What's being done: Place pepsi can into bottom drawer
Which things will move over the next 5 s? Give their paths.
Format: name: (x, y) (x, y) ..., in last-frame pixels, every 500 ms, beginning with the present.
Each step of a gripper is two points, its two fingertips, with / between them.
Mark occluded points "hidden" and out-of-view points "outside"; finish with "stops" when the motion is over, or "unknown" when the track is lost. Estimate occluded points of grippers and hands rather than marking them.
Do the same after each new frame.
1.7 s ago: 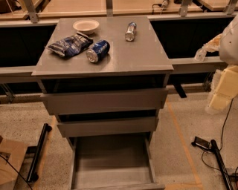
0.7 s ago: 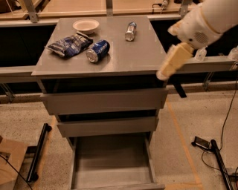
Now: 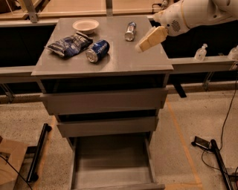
blue pepsi can: (98, 51) (98, 51) (98, 51) (98, 51) (98, 51) (95, 51) (93, 51) (92, 49) (97, 46) (108, 55) (119, 64)
robot gripper with yellow fingers: (138, 50)/(143, 39) (127, 50)/(132, 40) (115, 53)/(120, 42) (103, 57)/(109, 46) (92, 60)/(98, 47) (88, 59)/(93, 48) (85, 59)/(88, 49) (83, 58)/(86, 49) (88, 55)/(90, 46) (101, 65)/(102, 55) (113, 75)/(114, 64)

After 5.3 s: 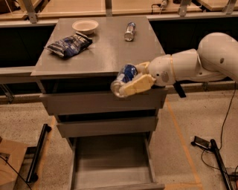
blue pepsi can: (124, 81) (122, 86) (119, 107) (116, 135) (114, 148) (112, 153) (109, 158) (109, 160) (112, 158) (111, 159) (108, 163)
robot gripper with yellow fingers: (121, 92)/(120, 81) (119, 98)/(119, 86) (117, 119)/(116, 107) (115, 147)/(114, 135) (112, 160)/(111, 148) (109, 164)/(109, 154) (106, 169)/(106, 159) (106, 171)/(106, 161) (108, 168)/(108, 159) (107, 169)/(107, 160) (103, 173)/(104, 165)

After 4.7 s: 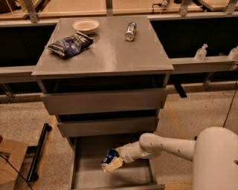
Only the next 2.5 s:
blue pepsi can: (110, 160) (107, 165) (104, 170) (101, 172) stops
robot gripper with yellow fingers: (105, 170)/(106, 161) (102, 175)/(103, 166) (99, 179)/(100, 171) (96, 182)/(97, 174) (95, 181)/(96, 174) (96, 183)/(97, 172)

